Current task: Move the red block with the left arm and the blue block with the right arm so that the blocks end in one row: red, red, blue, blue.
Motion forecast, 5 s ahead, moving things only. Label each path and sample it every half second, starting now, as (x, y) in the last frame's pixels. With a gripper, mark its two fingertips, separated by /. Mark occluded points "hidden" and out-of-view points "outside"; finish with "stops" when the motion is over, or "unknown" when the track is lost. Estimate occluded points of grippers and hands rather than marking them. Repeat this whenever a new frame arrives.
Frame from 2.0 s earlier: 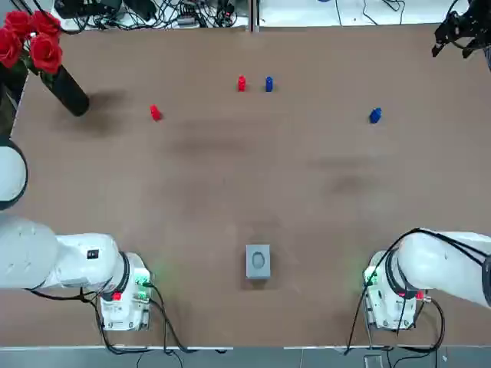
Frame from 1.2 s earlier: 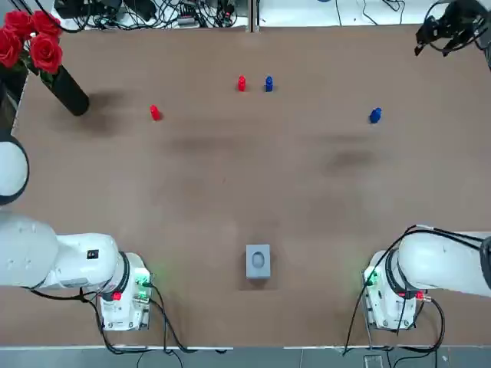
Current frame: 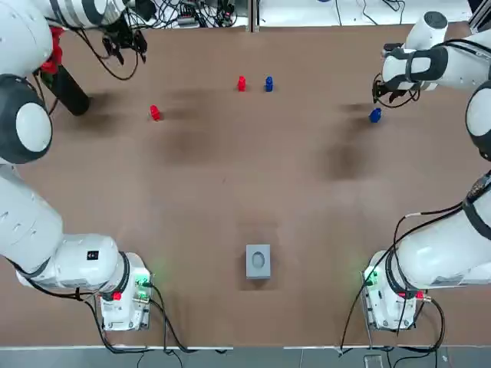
red block: (155, 113) (155, 113) (155, 113) (155, 113) (155, 113) (155, 113) (155, 113) (156, 112) (158, 111) (160, 110) (170, 103)
blue block: (375, 116) (375, 116) (375, 116) (375, 116) (375, 116) (375, 116) (375, 116) (373, 114) (370, 113) (363, 111) (354, 109)
left gripper: (122, 64)/(145, 62) (130, 82)/(151, 79) (133, 88)/(154, 85) (137, 97)/(156, 94) (140, 105)/(157, 103) (144, 109)/(159, 107) (149, 111)/(159, 109) (151, 110)/(158, 109) (154, 109)/(161, 107) (156, 107)/(163, 106) (167, 101)/(173, 100)
right gripper: (374, 103)/(390, 103) (373, 108)/(387, 109) (372, 111)/(385, 112) (372, 113)/(384, 113) (372, 113)/(382, 113) (373, 112)/(381, 113) (372, 112)/(381, 113) (371, 110)/(378, 113) (367, 109)/(375, 111) (361, 107)/(368, 110) (352, 105)/(360, 107)

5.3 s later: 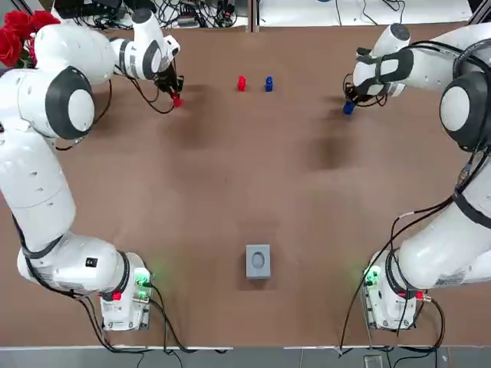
red block: (176, 100) (188, 96) (199, 93) (205, 90) (208, 87) (212, 85) (217, 86) (219, 87) (218, 84) (218, 81) (219, 79)
blue block: (349, 107) (343, 104) (334, 100) (327, 98) (322, 97) (316, 95) (310, 92) (304, 91) (301, 90) (297, 89) (295, 88)
left gripper: (173, 97)/(180, 96) (184, 94)/(191, 92) (196, 90)/(203, 89) (201, 88)/(208, 86) (205, 85)/(212, 84) (209, 82)/(216, 82) (214, 84)/(222, 83) (216, 84)/(224, 84) (214, 82)/(223, 81) (215, 79)/(224, 78) (211, 68)/(225, 69)
right gripper: (347, 103)/(354, 106) (341, 100)/(349, 103) (331, 97)/(338, 99) (324, 95)/(332, 97) (319, 93)/(327, 95) (313, 91)/(321, 93) (307, 88)/(316, 90) (301, 87)/(310, 89) (298, 87)/(307, 89) (294, 85)/(302, 88) (291, 84)/(300, 86)

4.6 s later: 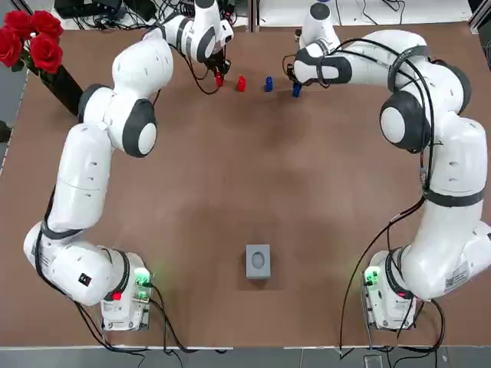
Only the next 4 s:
left gripper: (215, 78)/(224, 77) (210, 66)/(225, 67) (197, 53)/(217, 55) (152, 35)/(175, 37) (114, 23)/(139, 24) (104, 29)/(131, 30) (91, 30)/(120, 30) (82, 22)/(112, 21) (82, 21)/(112, 21)
right gripper: (293, 85)/(302, 87) (291, 83)/(300, 86) (289, 82)/(299, 85) (286, 82)/(299, 86) (288, 79)/(306, 83) (313, 60)/(334, 65) (342, 44)/(367, 49) (384, 40)/(412, 42) (405, 36)/(434, 36)

